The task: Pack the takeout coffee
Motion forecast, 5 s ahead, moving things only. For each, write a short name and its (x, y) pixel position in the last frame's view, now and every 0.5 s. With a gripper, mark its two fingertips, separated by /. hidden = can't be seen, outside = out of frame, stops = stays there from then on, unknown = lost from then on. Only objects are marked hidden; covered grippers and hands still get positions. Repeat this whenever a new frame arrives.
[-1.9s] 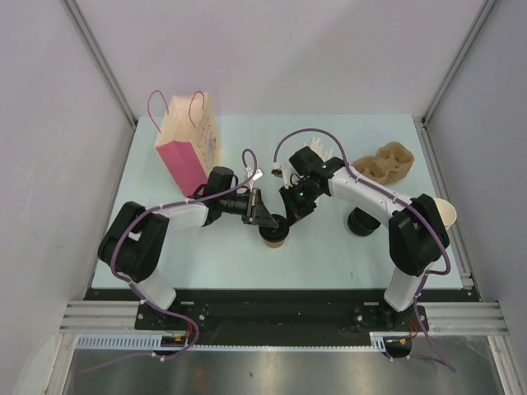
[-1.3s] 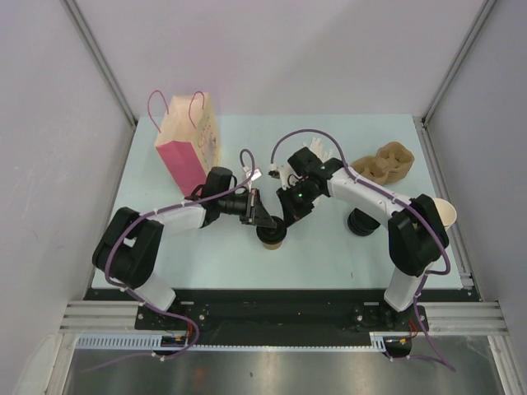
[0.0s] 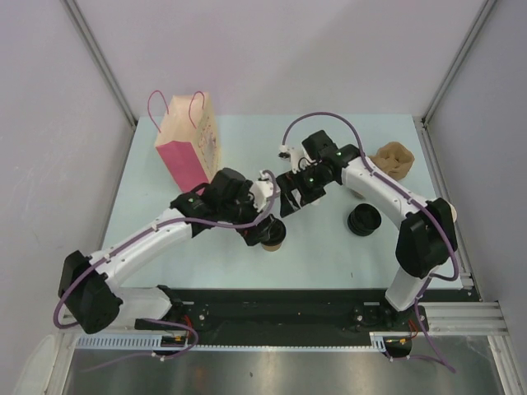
brown coffee cup with black lid: (271, 234) (271, 234) (271, 233) (266, 233) (244, 237) (177, 231) (138, 207) (142, 195) stops
robot's left gripper: (254, 214)/(268, 237) (263, 216)/(277, 240) (266, 217)/(279, 239) (267, 220)/(277, 237) (237, 222)/(247, 240) (164, 218)/(182, 230) (128, 195)/(148, 199) (129, 188)/(150, 190) (127, 188)/(152, 191) (135, 176)/(163, 187) (228, 208)/(244, 231)
robot's right gripper: (282, 215)/(300, 205) (298, 198)/(317, 191) (297, 198)/(316, 191) (297, 197)/(316, 191) (298, 197)/(317, 191) (298, 197)/(317, 191) (298, 198)/(317, 192) (298, 198)/(318, 192) (298, 199)/(318, 193) (317, 174)/(337, 169) (372, 160)/(388, 154)

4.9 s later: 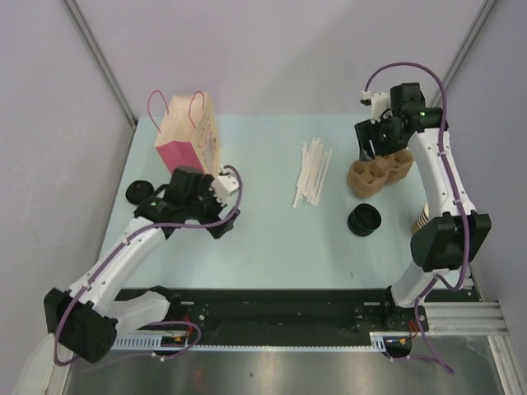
brown pulp cup carrier: (381, 165) (381, 165) (381, 165) (381, 165) (381, 165) (383, 161) (386, 150) (378, 141) (311, 193) (272, 232) (261, 238)
robot's left gripper: (216, 205)/(233, 227) (240, 213)/(255, 236) (241, 213)/(255, 236) (241, 213)/(256, 235) (242, 213)/(257, 235) (243, 213)/(257, 235) (243, 213)/(257, 235) (236, 211)/(252, 231) (215, 191)/(234, 205) (228, 207)/(242, 217) (246, 233)/(253, 237)
robot's right gripper: (362, 159)/(381, 152) (401, 165)/(411, 160) (401, 168)/(407, 162) (395, 171)/(400, 166) (393, 172)/(397, 168) (395, 165)/(395, 165) (397, 153)/(397, 153) (389, 146)/(389, 146) (322, 192)/(322, 192) (293, 231)/(293, 231) (283, 236)/(283, 236)

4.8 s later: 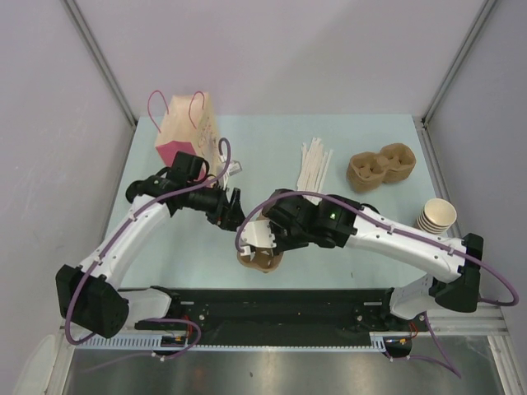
brown pulp cup carrier: (264, 237) (254, 239) (235, 242) (208, 231) (190, 226) (189, 232) stops
pink and tan paper bag: (189, 146) (189, 146) (189, 146) (189, 146) (189, 146) (189, 146) (189, 146) (189, 146) (192, 145) (215, 153) (253, 187)
robot's left gripper: (240, 223)/(251, 230) (249, 241)/(250, 242) (224, 245)/(224, 245) (190, 239)/(190, 239) (180, 232)/(181, 232) (163, 223)/(183, 216) (140, 144)/(169, 164) (163, 137)/(177, 166) (181, 144)/(183, 151) (209, 149)/(209, 149) (256, 201)/(256, 202)
robot's right gripper: (286, 234)/(286, 234) (280, 236)/(280, 236) (285, 235)/(283, 203) (287, 222)/(289, 189) (285, 218)/(288, 184) (285, 208)/(290, 173) (305, 175)/(322, 144) (329, 170)/(351, 144) (345, 169)/(368, 147) (340, 161)/(364, 139) (340, 151)/(365, 131)

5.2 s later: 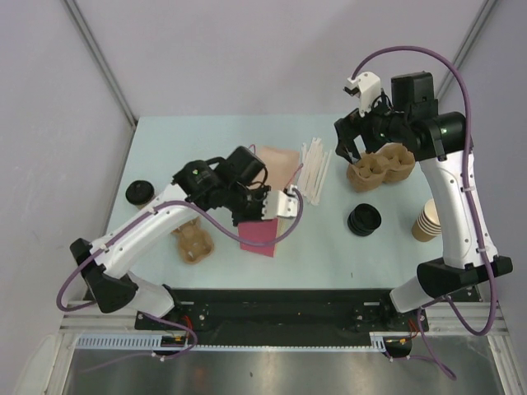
pink and tan paper bag: (267, 201) (256, 204) (256, 204) (254, 204) (254, 204) (256, 204) (256, 204) (255, 205) (255, 208) (262, 212) (282, 221)
robot's left gripper: (260, 219)/(260, 220) (264, 215)/(265, 229) (238, 159)/(249, 195) (151, 144)/(181, 158) (152, 181)/(176, 183) (154, 190)/(176, 198) (157, 192)/(171, 204) (167, 199)/(176, 209) (173, 204)/(178, 212) (176, 208)/(178, 210) (178, 209)/(181, 213)
robot's right gripper: (338, 151)/(363, 131) (322, 150)/(343, 129) (298, 127)/(317, 105) (266, 142)/(275, 125) (258, 158)/(264, 143) (263, 155)/(265, 148) (265, 154)/(265, 154) (264, 155)/(264, 155) (264, 162)/(264, 162) (271, 167)/(271, 167) (278, 175)/(278, 175)

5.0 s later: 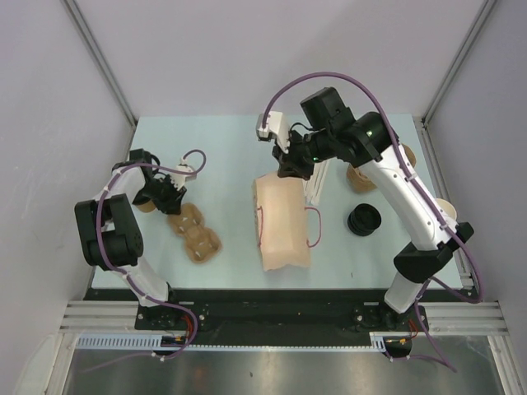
brown pulp cup carrier: (194, 233) (197, 234) (202, 237) (204, 233) (191, 183) (186, 143) (218, 141) (265, 157) (262, 144) (253, 163) (259, 183)
pink and tan paper bag: (282, 221) (273, 223) (274, 219) (274, 220) (274, 219) (274, 216) (270, 214) (266, 214) (264, 215) (264, 215) (259, 214)
robot's left gripper: (178, 209)/(181, 213) (182, 213)/(182, 213) (185, 217)/(190, 222) (185, 215)/(185, 215) (162, 149)/(162, 149) (132, 127)/(132, 127) (196, 103)/(196, 103) (235, 129)/(235, 129) (231, 117)/(231, 117) (233, 139)/(233, 139) (251, 162)/(251, 162)
robot's right gripper: (279, 175)/(279, 175) (280, 180)/(280, 180) (281, 180)/(281, 180) (281, 180)/(281, 180) (285, 181)/(285, 181) (287, 176)/(287, 176) (286, 171)/(286, 171) (286, 167)/(286, 167) (282, 168)/(282, 168) (278, 170)/(278, 170) (274, 169)/(274, 169)

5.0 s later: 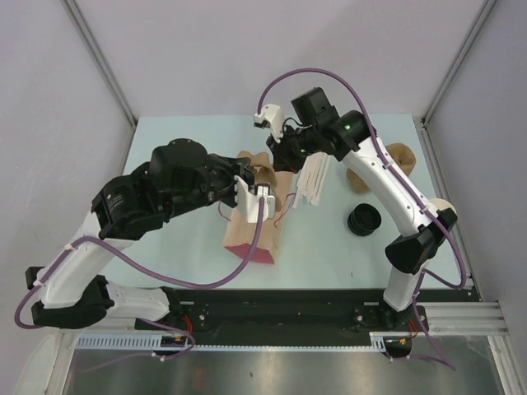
brown pulp cup carrier: (259, 183) (258, 212) (257, 228) (256, 234) (256, 237) stops
pink and tan paper bag: (259, 214) (258, 215) (256, 223) (255, 227) (256, 229) (256, 227) (254, 228) (252, 237) stops
robot's left gripper: (250, 161)/(250, 161) (256, 184)/(256, 184) (262, 206)/(262, 206) (258, 212)/(258, 212) (259, 210)/(259, 210) (257, 213)/(257, 213) (260, 195)/(261, 208) (260, 192)/(261, 209) (263, 184)/(265, 205) (235, 132)/(251, 161) (146, 131)/(178, 140)
robot's right gripper: (274, 169)/(274, 169) (273, 171)/(273, 171) (265, 184)/(265, 184) (263, 189)/(263, 189) (262, 189)/(262, 189) (267, 182)/(267, 182) (266, 183)/(266, 183) (266, 183)/(266, 183) (265, 188)/(265, 188) (265, 187)/(265, 187) (270, 188)/(270, 188)

